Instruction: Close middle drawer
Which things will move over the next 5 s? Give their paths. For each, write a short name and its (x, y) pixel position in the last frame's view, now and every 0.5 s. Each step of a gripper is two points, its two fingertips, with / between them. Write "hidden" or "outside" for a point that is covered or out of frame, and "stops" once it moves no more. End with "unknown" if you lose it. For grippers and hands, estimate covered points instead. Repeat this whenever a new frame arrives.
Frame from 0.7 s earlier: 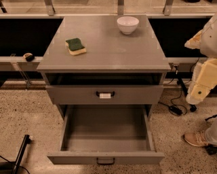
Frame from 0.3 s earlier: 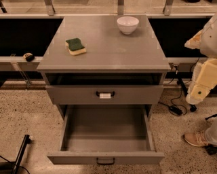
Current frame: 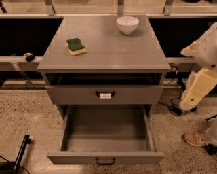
robot gripper: (181, 53)/(183, 108) (169, 76)/(172, 129) (160, 94)/(163, 144) (153, 106)/(157, 154) (149, 112)/(155, 161) (145, 118)/(151, 166) (141, 124)/(146, 170) (137, 129)/(142, 173) (134, 136)/(137, 173) (130, 145)/(131, 173) (127, 156)/(127, 168)

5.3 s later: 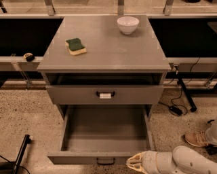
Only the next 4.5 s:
grey drawer with black handle: (106, 136) (106, 136) (106, 136) (106, 135) (106, 131) (106, 128) (106, 126) (106, 121) (106, 117) (106, 114)
robot gripper: (127, 162)/(127, 164) (126, 163)/(126, 165) (125, 164)/(125, 166) (125, 162)/(124, 164) (125, 156)/(124, 158) (124, 150)/(123, 152) (123, 149)/(123, 151) (123, 141)/(122, 142) (122, 134)/(121, 135) (121, 128)/(120, 130)

